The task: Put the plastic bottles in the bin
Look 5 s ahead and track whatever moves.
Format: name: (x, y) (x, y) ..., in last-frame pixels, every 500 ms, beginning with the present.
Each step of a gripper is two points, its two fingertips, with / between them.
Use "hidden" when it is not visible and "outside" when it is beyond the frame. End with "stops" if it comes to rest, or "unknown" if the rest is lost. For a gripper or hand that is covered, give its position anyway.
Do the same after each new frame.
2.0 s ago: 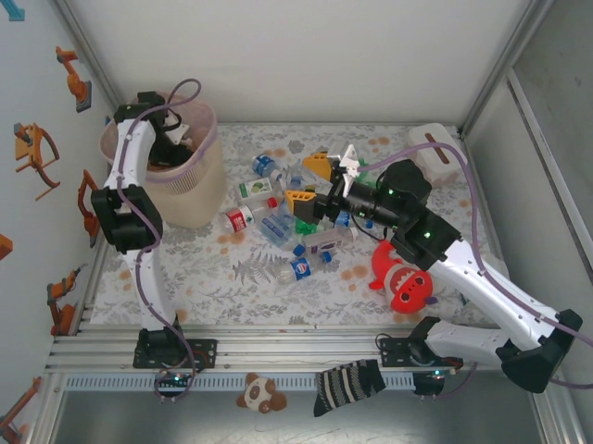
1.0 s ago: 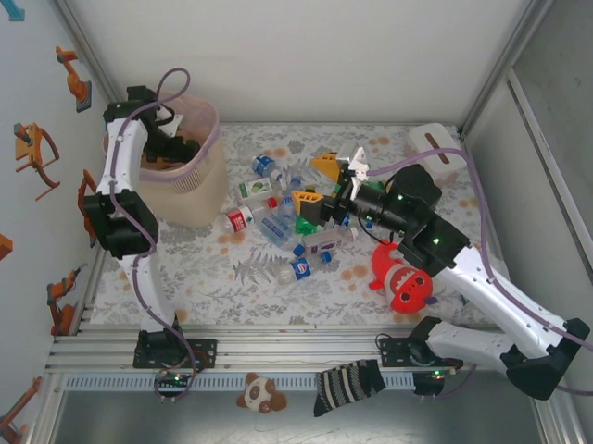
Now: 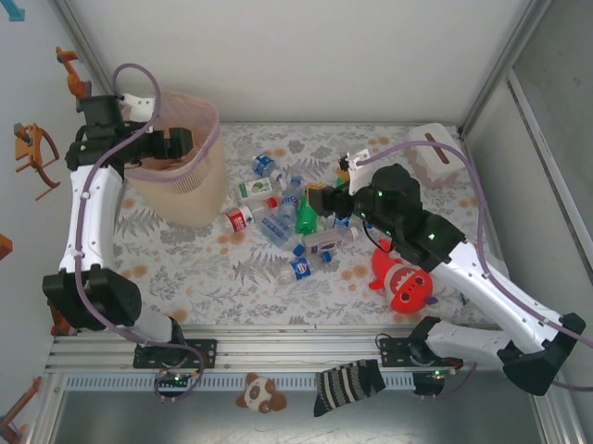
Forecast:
clear Pepsi bottle with blue cap: (303, 267) (303, 267) (303, 267) (303, 269) (304, 271) (305, 274) (304, 274) (301, 267) (297, 249) (292, 212) (299, 184)
robot's left gripper: (162, 136)/(190, 139) (162, 128)/(191, 134) (162, 130)/(190, 136) (157, 128)/(185, 133) (155, 127)/(182, 131) (155, 127)/(182, 131) (154, 127)/(181, 130) (153, 127)/(180, 130) (164, 119)/(187, 125) (200, 111)/(219, 124) (257, 118)/(263, 152)
robot's right gripper: (310, 185)/(337, 172) (321, 202)/(345, 194) (312, 261)/(317, 238) (303, 280)/(296, 256) (306, 284)/(298, 260) (316, 290)/(311, 267) (317, 288)/(315, 267) (314, 283)/(314, 265) (303, 266)/(309, 249) (293, 232)/(302, 217) (292, 203)/(301, 185)

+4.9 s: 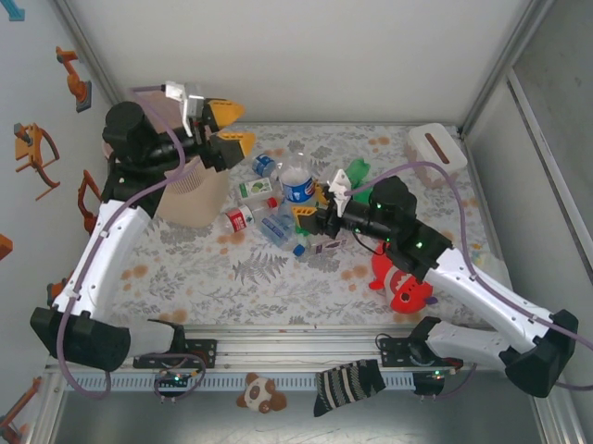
clear Pepsi bottle with blue cap: (298, 187) (301, 173) (297, 165) (296, 163) (267, 147) (239, 131) (222, 122) hidden hidden hidden hidden
robot's left gripper: (243, 112)/(253, 141) (283, 133)/(280, 175) (308, 141)/(304, 181) (309, 142)/(306, 172) (308, 143)/(307, 168) (279, 118)/(287, 138) (185, 91)/(205, 97) (152, 97)/(174, 104) (155, 120)/(173, 129) (164, 147)/(180, 156) (166, 154)/(185, 164)
robot's right gripper: (292, 208)/(302, 192) (292, 193)/(300, 174) (288, 192)/(295, 173) (287, 193)/(294, 174) (286, 197)/(297, 169) (298, 201)/(315, 170) (301, 201)/(319, 171) (297, 202)/(314, 173) stops

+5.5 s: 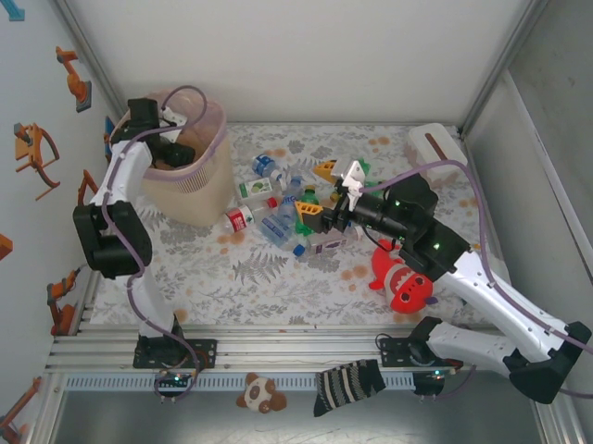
square clear bottle with white cap: (332, 240) (332, 240) (332, 240) (332, 240) (332, 240) hidden hidden hidden hidden (313, 184) (296, 180)
robot's left gripper: (164, 146)/(188, 158) (155, 122)/(182, 133) (160, 118)/(188, 126) (177, 132)/(201, 139) (180, 133)/(203, 139) (179, 134)/(202, 140) (180, 134)/(202, 140) (180, 133)/(202, 139) (189, 134)/(207, 141) (218, 129)/(229, 146) (262, 135)/(263, 165)
robot's right gripper: (297, 203)/(314, 172) (297, 202)/(316, 174) (305, 193)/(327, 178) (329, 198)/(351, 202) (323, 228)/(340, 246) (315, 233)/(327, 252) (317, 242)/(324, 256) (335, 245)/(341, 256) (335, 213)/(345, 221) (309, 198)/(321, 194) (287, 200)/(294, 188)

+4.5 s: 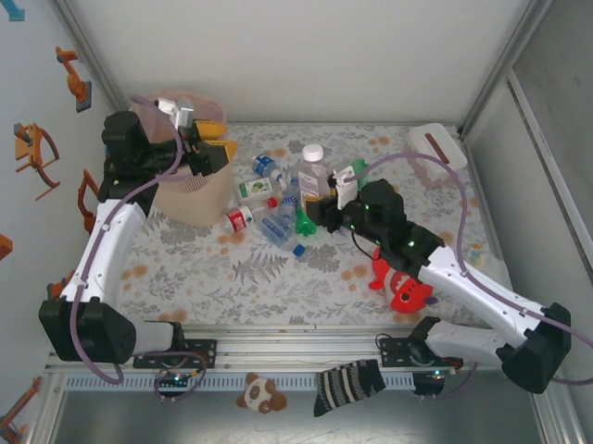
square clear bottle with white cap: (313, 184) (295, 179) (291, 179) (289, 181) (286, 179) (255, 153) (192, 100) (175, 103) (178, 131) (182, 145) (182, 148)
robot's left gripper: (226, 130)/(236, 149) (269, 138)/(268, 171) (290, 154)/(283, 188) (293, 162)/(288, 184) (292, 164)/(288, 183) (263, 133)/(267, 149) (178, 83)/(190, 86) (156, 93)/(166, 86) (160, 122)/(168, 112) (173, 145)/(180, 134) (173, 150)/(183, 131)
robot's right gripper: (305, 199)/(316, 192) (285, 198)/(292, 186) (280, 201)/(284, 187) (279, 204)/(282, 190) (279, 206)/(283, 189) (290, 204)/(299, 181) (294, 199)/(306, 178) (296, 196)/(309, 176) stops

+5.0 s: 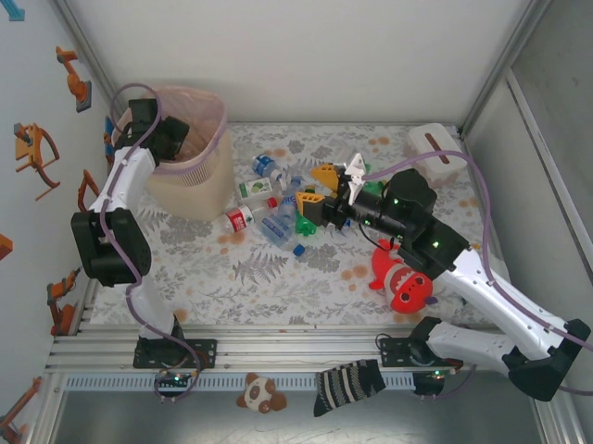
clear bottle with blue label and cap: (346, 219) (346, 219) (346, 219) (346, 219) (346, 219) (346, 219) (345, 220) (345, 220) (347, 220) (351, 215) (338, 210)
robot's left gripper: (173, 150)/(183, 131) (168, 152)/(179, 127) (158, 136)/(169, 109) (159, 117)/(178, 101) (174, 139)/(195, 132) (179, 143)/(199, 139) (179, 141)/(200, 138) (180, 141)/(200, 138) (181, 141)/(201, 138) (201, 140)/(218, 142) (245, 146)/(253, 165)
robot's right gripper: (297, 194)/(311, 175) (299, 194)/(315, 176) (308, 182)/(326, 168) (333, 169)/(352, 167) (353, 182)/(369, 193) (370, 206)/(375, 220) (365, 206)/(366, 221) (366, 210)/(367, 220) (371, 210)/(372, 219) (371, 188)/(376, 194) (342, 174)/(348, 173)

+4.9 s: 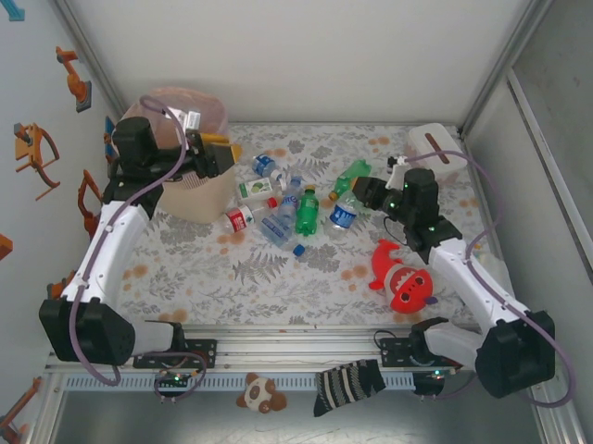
clear bottle with blue label and cap: (345, 213) (318, 201) (302, 198) (298, 197) (297, 197) (296, 196) (284, 172) (223, 114) (204, 119) (184, 125) (176, 130)
robot's left gripper: (228, 141)/(240, 152) (273, 163)/(275, 191) (306, 191)/(300, 222) (310, 201)/(303, 226) (307, 200)/(302, 222) (307, 201)/(302, 221) (291, 174)/(293, 192) (219, 110)/(233, 120) (175, 105)/(191, 110) (165, 126)/(181, 131) (165, 147)/(180, 153)
robot's right gripper: (353, 181)/(360, 183) (322, 169)/(327, 164) (305, 175)/(308, 165) (302, 176)/(305, 166) (301, 177)/(303, 167) (299, 180)/(305, 162) (313, 179)/(325, 155) (314, 179)/(327, 156) (313, 181)/(326, 159) stops

